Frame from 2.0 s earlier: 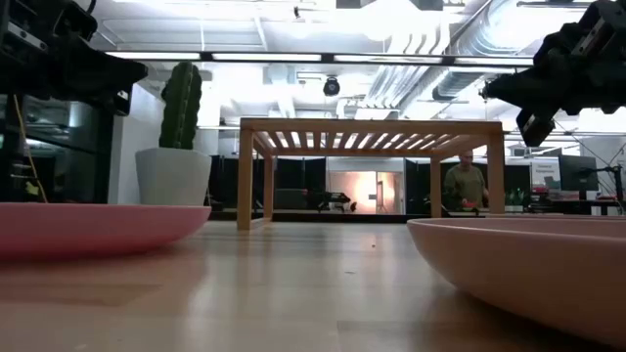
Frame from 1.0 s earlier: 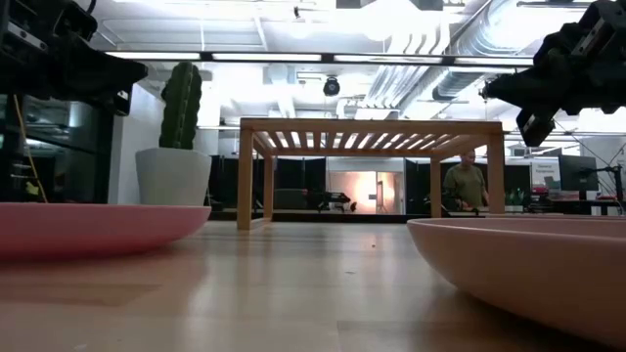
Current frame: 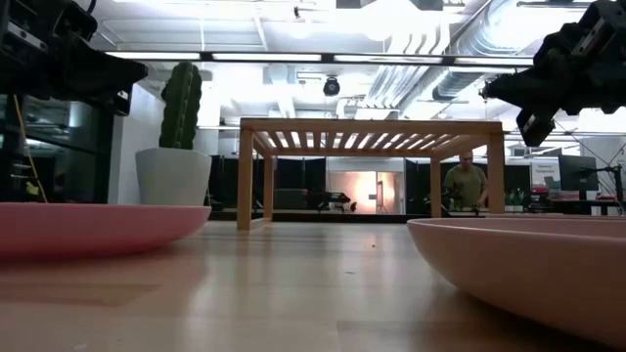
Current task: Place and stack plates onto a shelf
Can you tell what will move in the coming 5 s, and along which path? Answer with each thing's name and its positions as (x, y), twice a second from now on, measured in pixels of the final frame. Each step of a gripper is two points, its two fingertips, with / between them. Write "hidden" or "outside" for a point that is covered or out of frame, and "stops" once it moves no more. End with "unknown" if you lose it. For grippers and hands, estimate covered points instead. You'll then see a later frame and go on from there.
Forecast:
robot's right gripper: (489, 91)/(489, 91) (489, 91)/(489, 91) (489, 91)/(489, 91) (489, 91)/(489, 91) (489, 91)/(489, 91) (489, 91)/(489, 91) (489, 91)/(489, 91) (479, 85)/(479, 85) outside (447, 48)/(448, 56) outside

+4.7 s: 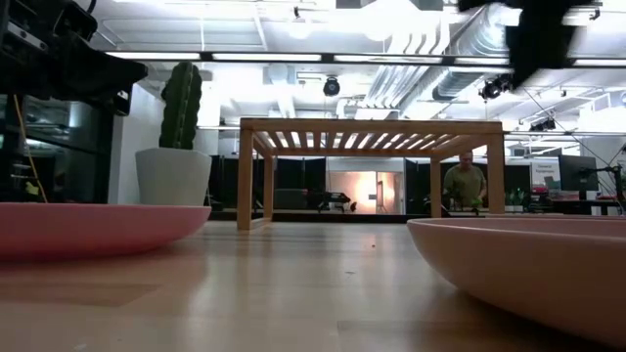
light pink plate: (577, 274) (577, 274) (577, 274) (574, 275) (558, 234) (493, 49) (402, 32) (429, 87) (429, 107) (422, 114) (418, 118)
robot's right gripper: (522, 76)/(521, 92) outside outside outside outside (532, 90)/(532, 90) (452, 40)/(452, 40) (480, 83)/(480, 83) (478, 107)/(478, 107) (467, 123)/(467, 123) (459, 122)/(468, 123)

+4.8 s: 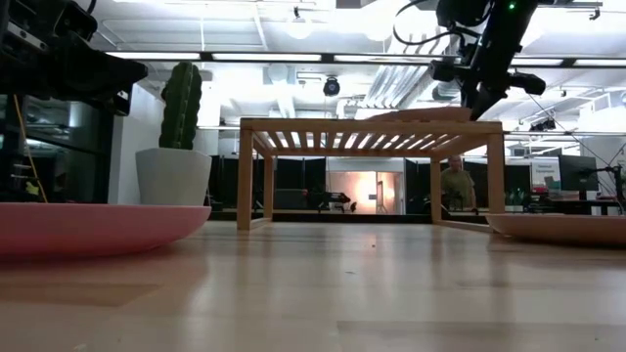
robot's left gripper: (146, 73)/(146, 73) (146, 73)/(146, 73) (146, 73)/(146, 73) (146, 73)/(146, 73) (146, 72)/(146, 72) (148, 58)/(148, 58) (172, 58)/(164, 43) (196, 143)/(200, 134) (184, 206)/(195, 209) (167, 209)/(180, 214) (153, 217)/(168, 221)
robot's right gripper: (462, 122)/(465, 123) (459, 113)/(473, 114) (462, 61)/(473, 69) (442, 24)/(449, 35) (467, 99)/(472, 107) (517, 161)/(521, 173) (431, 47)/(428, 70) (393, 54)/(396, 70) stops

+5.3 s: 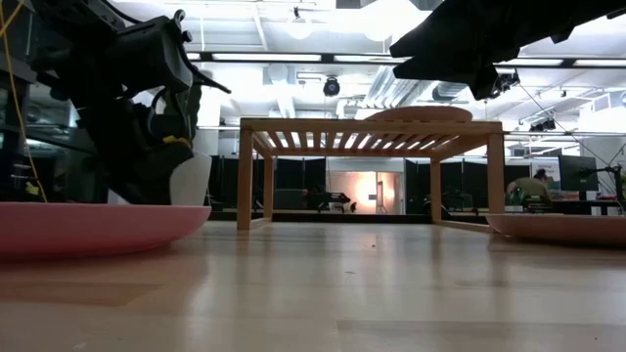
grey-green plate: hidden (108, 182) (142, 89) (246, 63) (302, 88) (306, 105) (303, 110) (306, 109) (309, 112) stops
robot's left gripper: (155, 216)/(167, 219) (148, 199)/(149, 200) (144, 63)/(144, 63) (265, 39)/(265, 39) (311, 90)/(311, 90) (309, 102)/(309, 102) (309, 104)/(309, 104) (313, 102)/(313, 102) (316, 100)/(316, 101) (316, 100)/(317, 101) outside
robot's right gripper: (394, 54)/(397, 72) (394, 54)/(397, 72) (393, 52)/(396, 70) outside outside outside stops

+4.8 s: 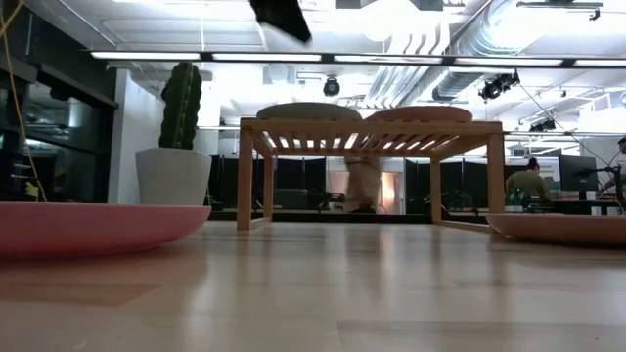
dark pink plate: (64, 230) (64, 230) (64, 230) (64, 230) (80, 228) (96, 227) (238, 2) (360, 24) (408, 80) (411, 88) (426, 94)
robot's left gripper: (307, 44)/(309, 41) outside (188, 135)/(180, 133) (178, 184)/(164, 183) (174, 230)/(158, 233) (172, 217)/(171, 217) (255, 31)/(255, 30) (325, 25)/(325, 25) (367, 82)/(367, 82) (371, 90)/(371, 90) (382, 96)/(383, 96)

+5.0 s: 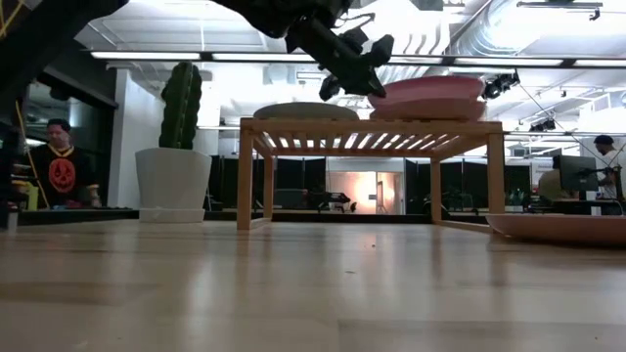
dark pink plate: (426, 94) (429, 103) (429, 107) (429, 107) (429, 107) (429, 107) (429, 107) (429, 107) (429, 107) hidden hidden
light pink plate: (575, 229) (575, 229) (575, 229) (575, 229) (575, 229) (575, 229) (575, 229) (574, 228) (573, 228) (477, 109) (420, 37)
robot's left gripper: (382, 96)/(383, 96) (380, 96)/(385, 94) (354, 41)/(364, 33) outside (232, 7)/outside (230, 7)/outside (230, 11)/outside stops
robot's right gripper: outside outside outside outside outside outside/(425, 0) (557, 201)/(569, 200) (543, 228)/(557, 222) (555, 236)/(556, 235) (497, 154)/(497, 154) outside

